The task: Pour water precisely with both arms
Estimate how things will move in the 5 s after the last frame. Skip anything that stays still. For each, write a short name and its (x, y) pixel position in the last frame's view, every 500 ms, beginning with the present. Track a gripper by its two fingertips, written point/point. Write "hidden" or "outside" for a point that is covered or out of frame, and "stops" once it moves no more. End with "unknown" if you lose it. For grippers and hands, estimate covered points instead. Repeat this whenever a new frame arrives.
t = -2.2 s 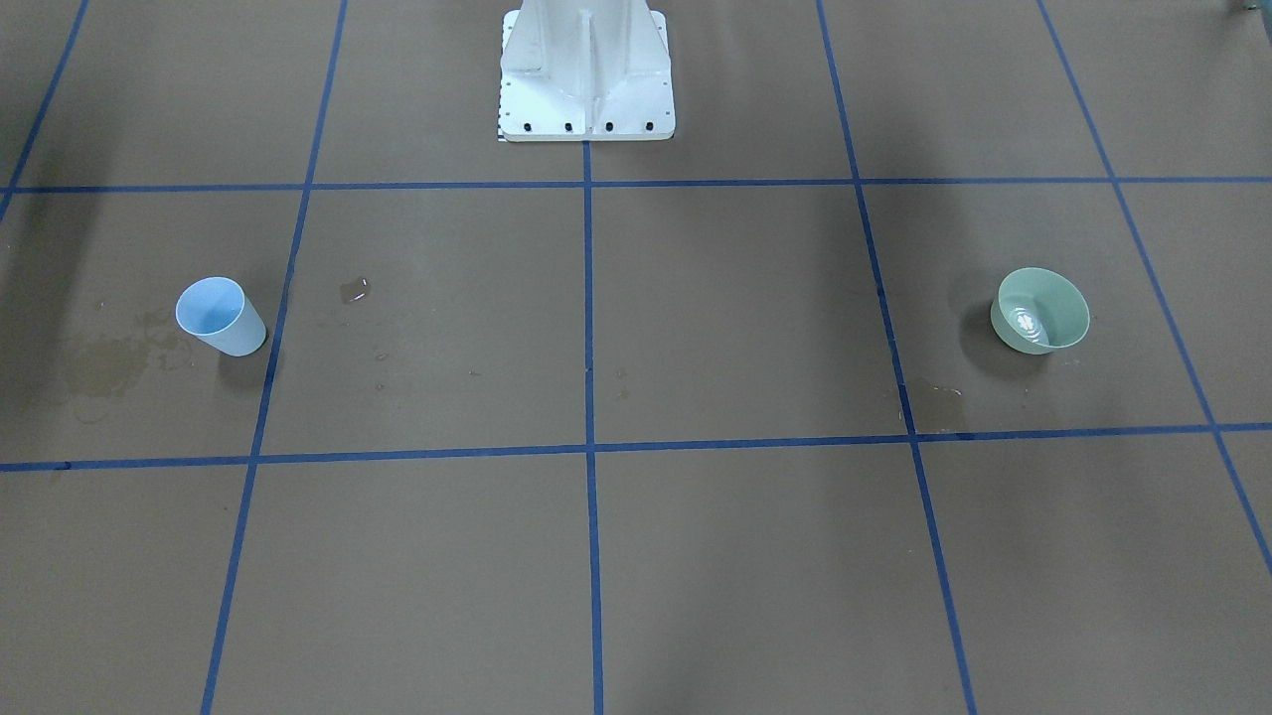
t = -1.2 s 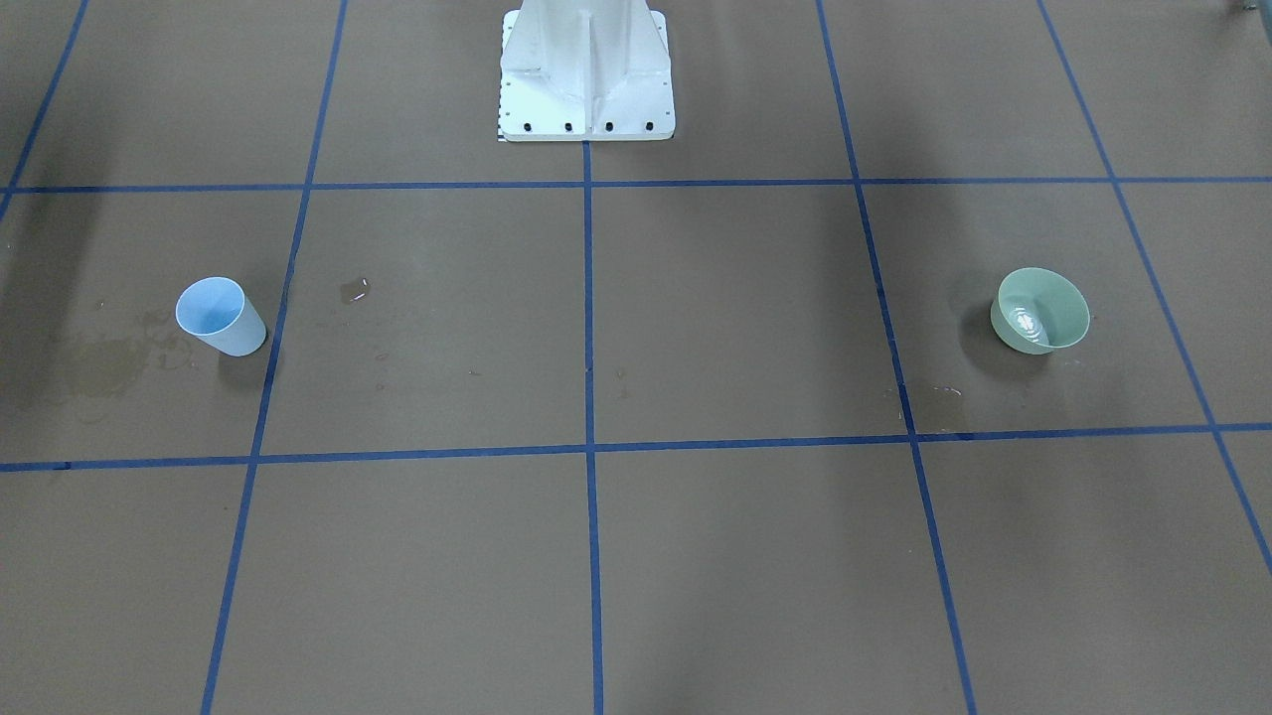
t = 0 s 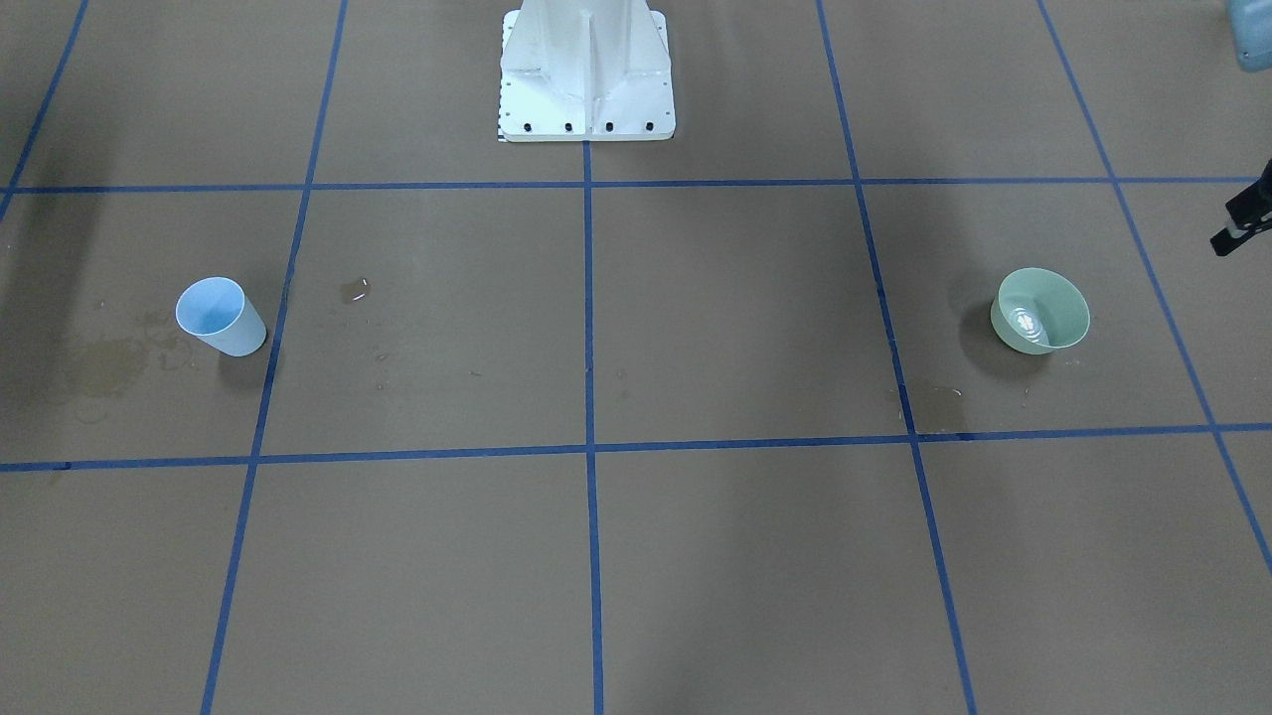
pale green bowl: (1039, 312) (1039, 312) (1039, 312) (1039, 312) (1036, 307) (1033, 301) (1030, 296) (930, 294) (830, 293) (704, 296) (651, 329)
robot's left gripper: outside/(1214, 250) (1206, 299)/(1144, 301) (1139, 309)/(1078, 307) (1107, 305)/(1047, 303) (1097, 306)/(1045, 305) (1071, 309)/(1064, 309) (1064, 296)/(1062, 296) (1071, 279)/(1069, 279) (955, 284)/(952, 284) (751, 282)/(749, 283) (654, 330)/(652, 330)

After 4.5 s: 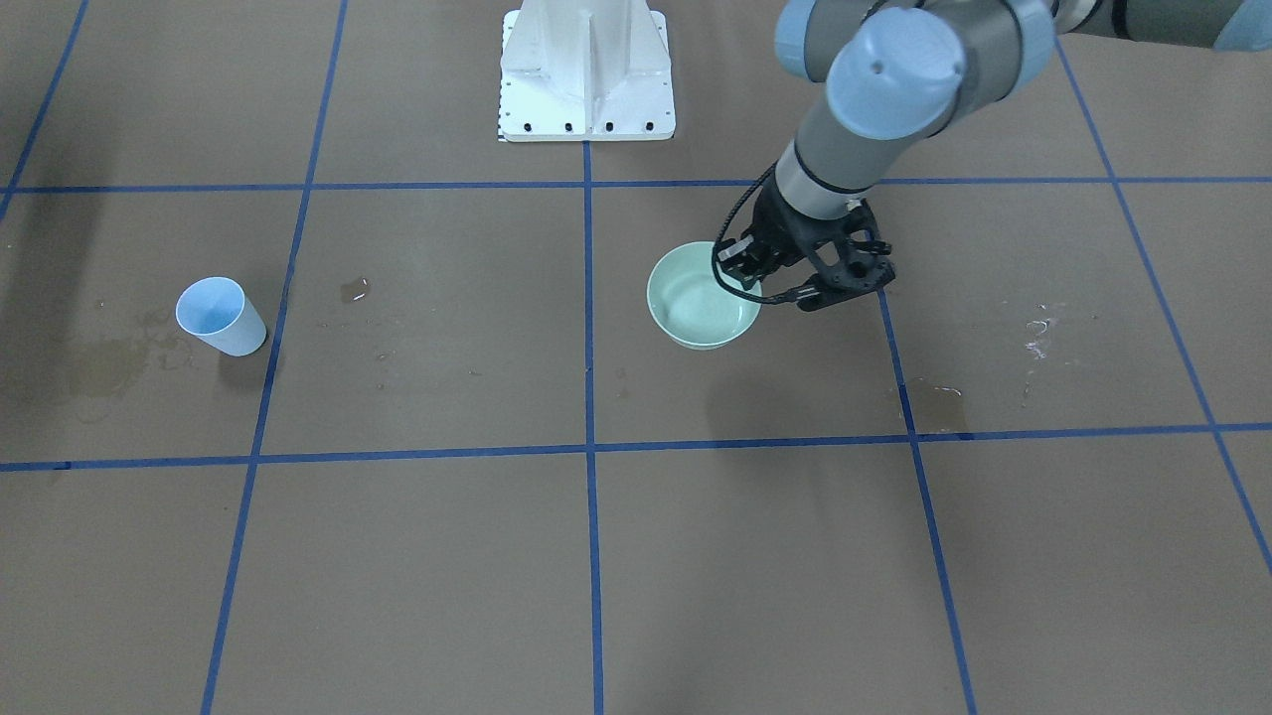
pale green bowl: (704, 296) (651, 329) (598, 361) (588, 369) stops
robot's left gripper: (751, 282)/(749, 283) (654, 330)/(652, 330) (635, 345)/(632, 346) (643, 345)/(613, 356) (680, 316)/(612, 339) (816, 274)/(748, 295) (935, 256)/(868, 275) (984, 236)/(916, 254) (1023, 237)/(954, 256) (1052, 240)/(981, 257) (1053, 241)/(982, 258)
robot's right gripper: outside outside outside outside outside outside outside outside (101, 182)/(16, 178) (213, 196)/(136, 188) (247, 214)/(174, 206)

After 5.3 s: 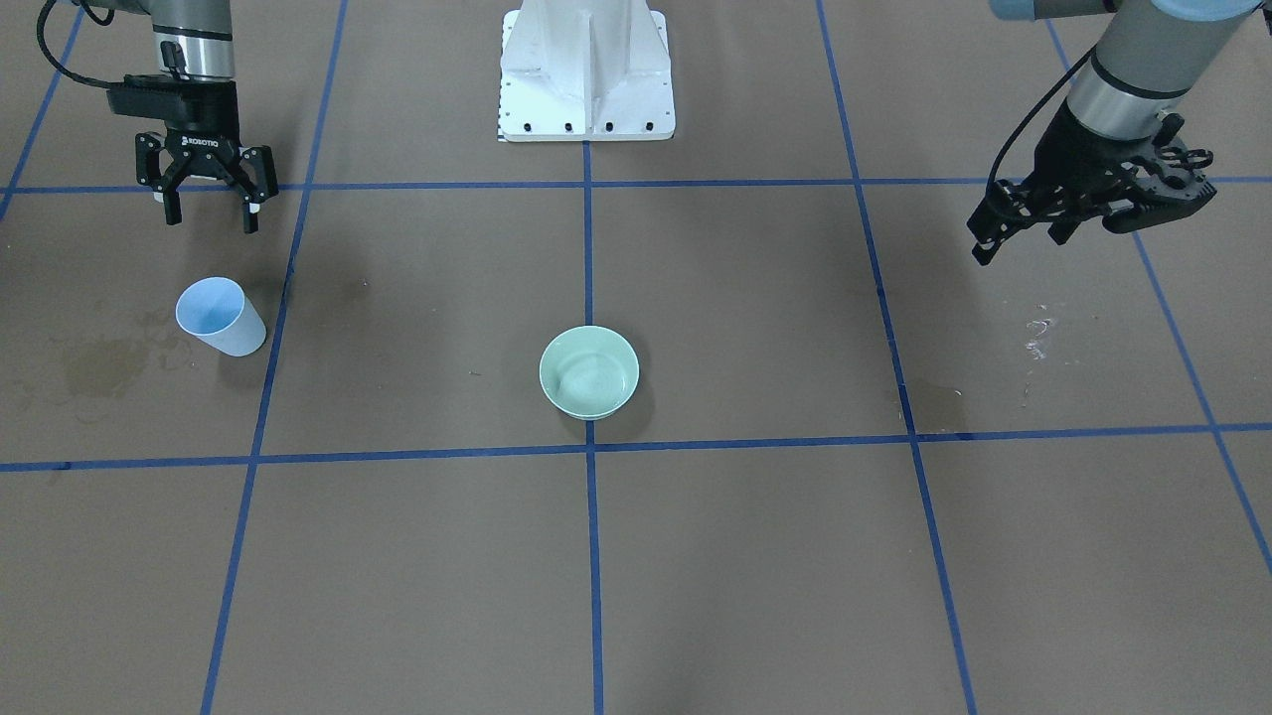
robot's right gripper: (250, 230)/(179, 221) (266, 253)/(196, 245) (263, 270)/(192, 261) (259, 275)/(188, 265) (248, 284)/(175, 273) (269, 293)/(196, 285) (260, 303)/(185, 295) (249, 311)/(173, 301) (246, 313)/(171, 303) (270, 326)/(196, 317) (270, 330)/(195, 320)

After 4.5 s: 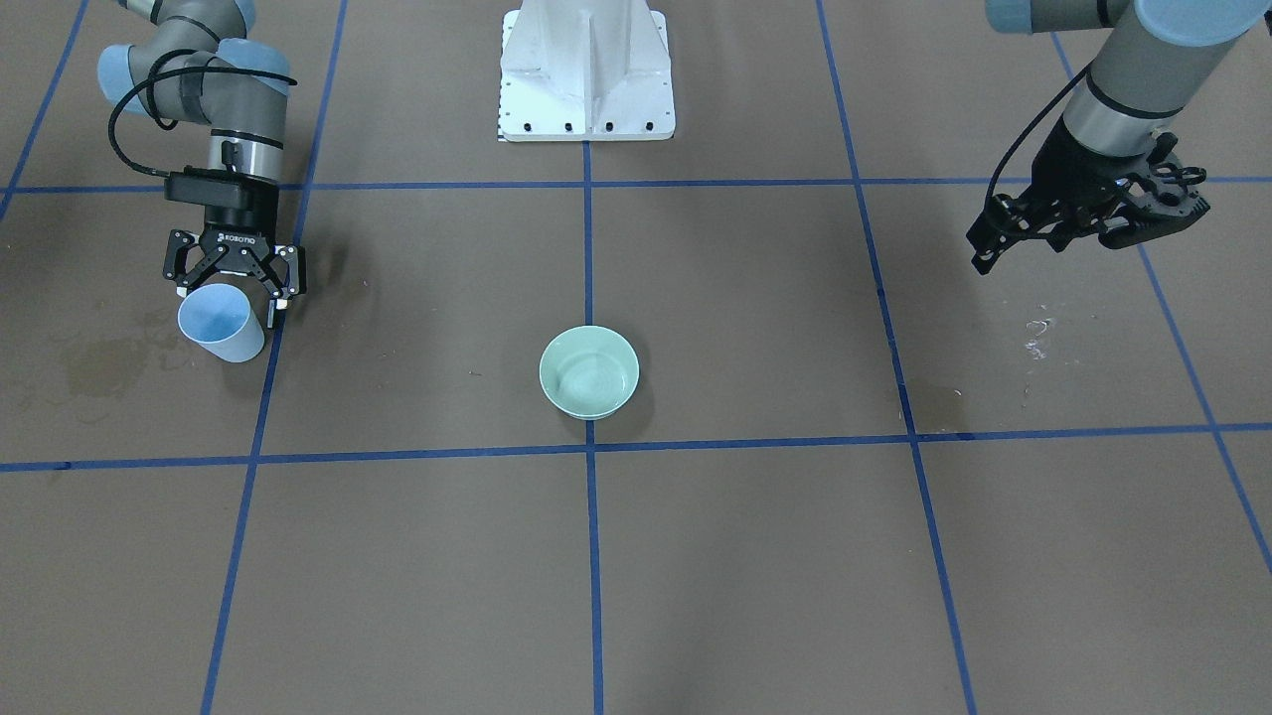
light blue cup: (221, 322) (220, 323) (219, 324) (219, 326) (234, 332) (249, 339) (277, 344) (337, 344) (401, 339) (465, 333) (519, 326)
robot's left gripper: (1051, 248)/(981, 267) (1051, 248)/(981, 267) (1049, 248)/(980, 267) (1050, 248)/(980, 267) (1049, 248)/(980, 267) (1049, 246)/(979, 265) (1048, 245)/(978, 264) (1045, 247)/(974, 265) (1055, 253)/(981, 266) (1104, 265)/(1024, 274) (1153, 282)/(1069, 289)
robot's right gripper: (270, 326)/(196, 317) (270, 330)/(195, 320) (265, 335)/(190, 326) (266, 339)/(191, 333) (253, 347)/(196, 342) (255, 358)/(193, 358) (317, 361)/(250, 373) (389, 357)/(328, 379) (483, 347)/(432, 377) (520, 333)/(474, 366) (539, 322)/(497, 357)

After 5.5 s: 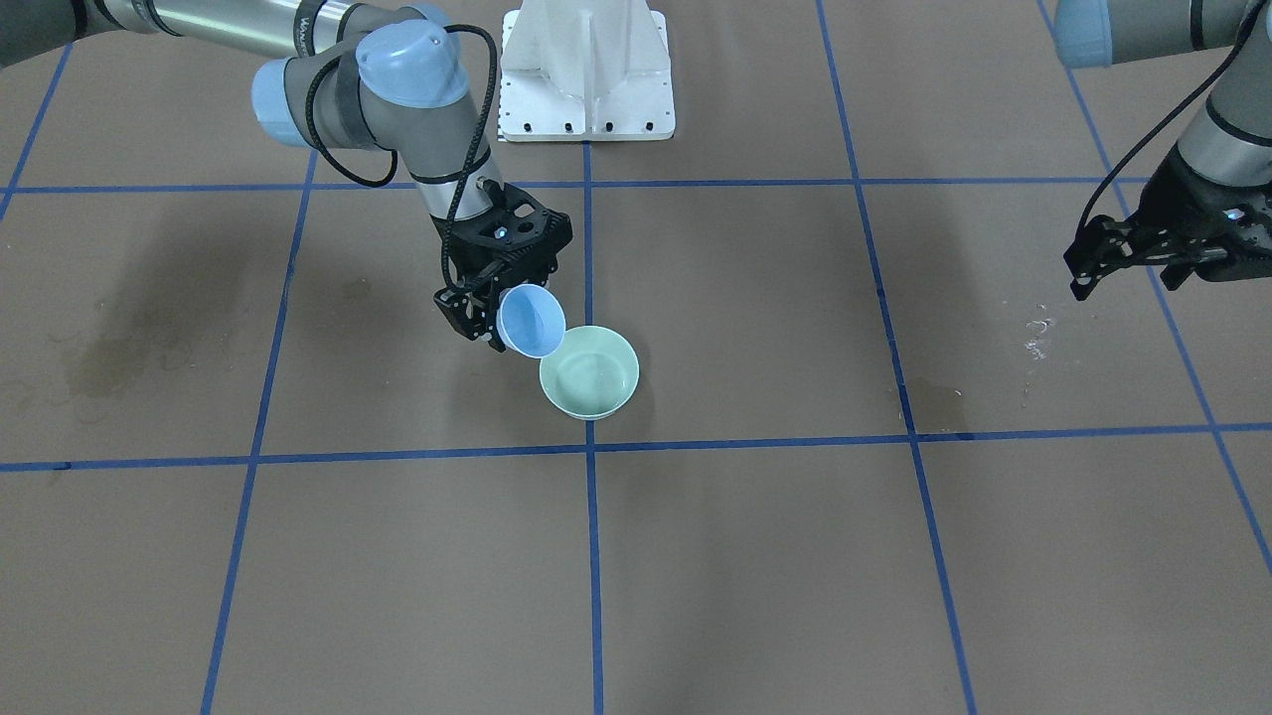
light blue cup: (529, 320) (535, 319) (543, 318) (554, 316) (553, 305) (553, 294) (549, 290) (545, 288) (523, 285) (332, 272) (141, 260)
robot's right gripper: (541, 310)/(501, 345) (536, 292)/(498, 326) (543, 298)/(506, 332) (562, 299)/(525, 333) (560, 289)/(524, 322) (561, 275)/(524, 307) (563, 274)/(526, 307) (568, 284)/(531, 318) (547, 273)/(499, 304) (450, 296)/(383, 312) (174, 293)/(98, 281)

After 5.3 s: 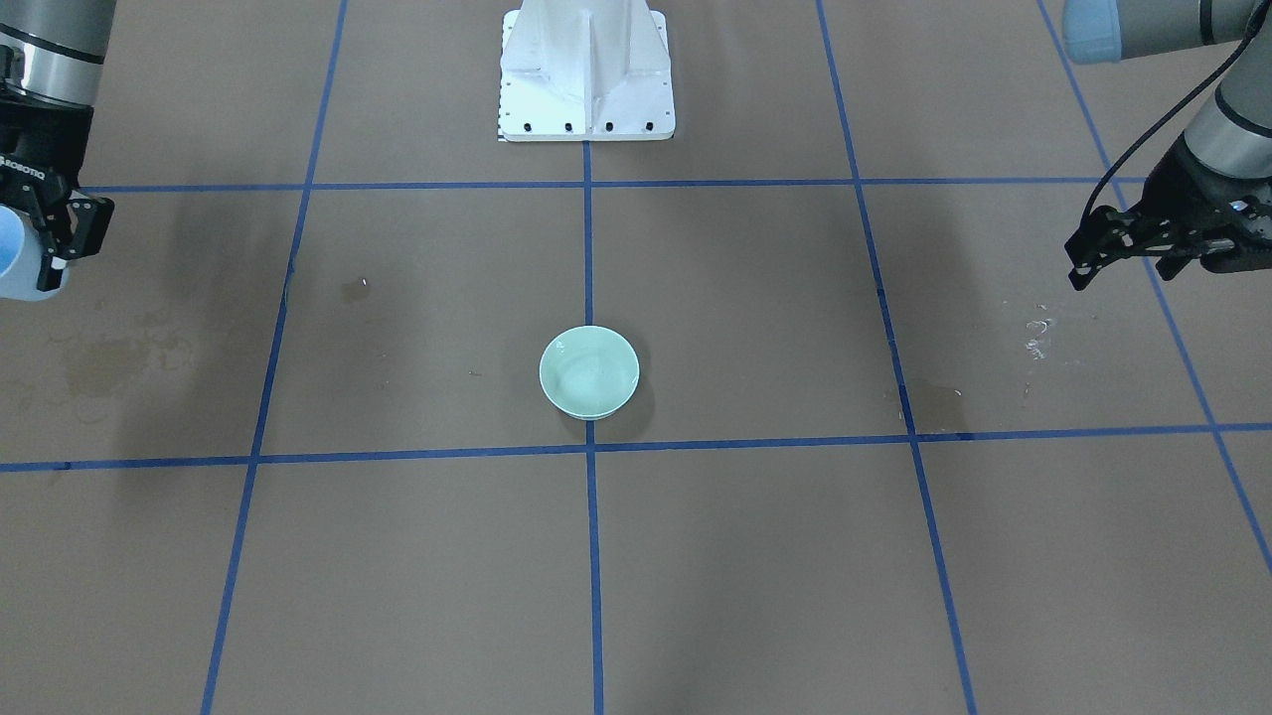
robot's right gripper: (48, 287)/outside outside outside outside (10, 289)/outside (43, 281)/outside (56, 277)/(7, 264) (62, 275)/(10, 261) (66, 273)/(14, 259) (71, 272)/(13, 256) (79, 269)/(12, 251)

